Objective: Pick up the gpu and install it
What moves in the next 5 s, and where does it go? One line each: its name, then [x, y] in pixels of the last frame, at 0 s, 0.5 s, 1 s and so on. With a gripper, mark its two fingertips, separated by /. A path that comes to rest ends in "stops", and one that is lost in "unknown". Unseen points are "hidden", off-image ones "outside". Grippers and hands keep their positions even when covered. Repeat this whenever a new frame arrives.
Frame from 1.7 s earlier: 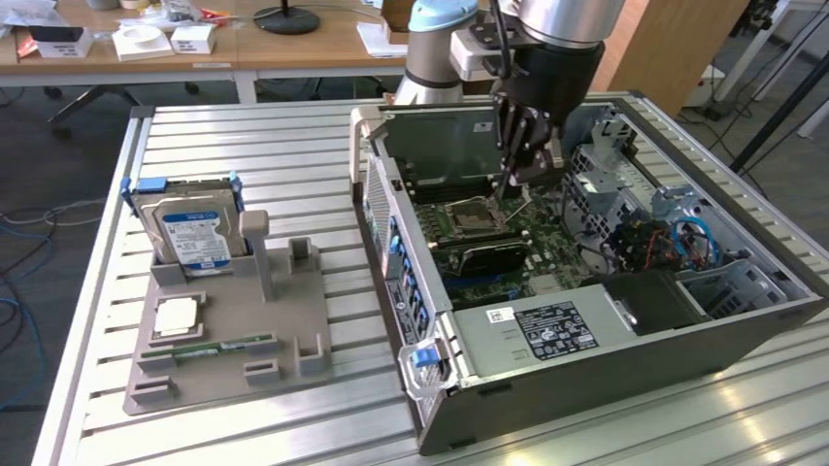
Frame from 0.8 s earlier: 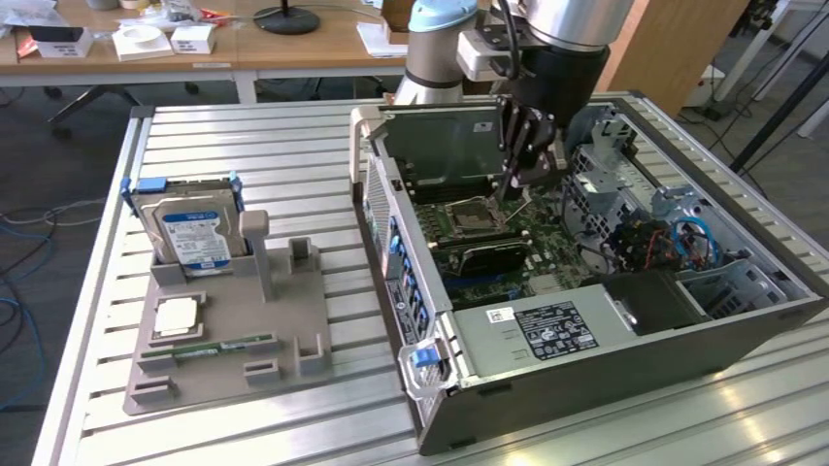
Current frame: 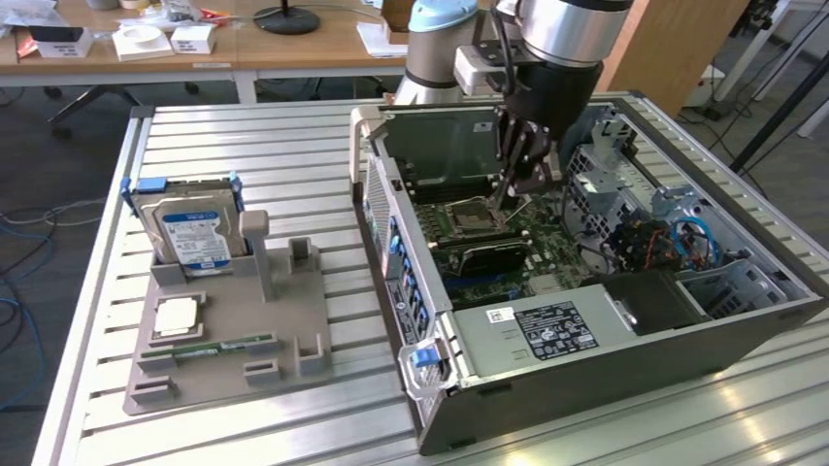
gripper: [504, 205]/[504, 205] [502, 211]/[502, 211] [500, 216]/[500, 216] [498, 222]/[498, 222] [496, 227]/[496, 227] [495, 231]/[495, 231] [494, 231]/[495, 231] [491, 230]/[491, 230] stops

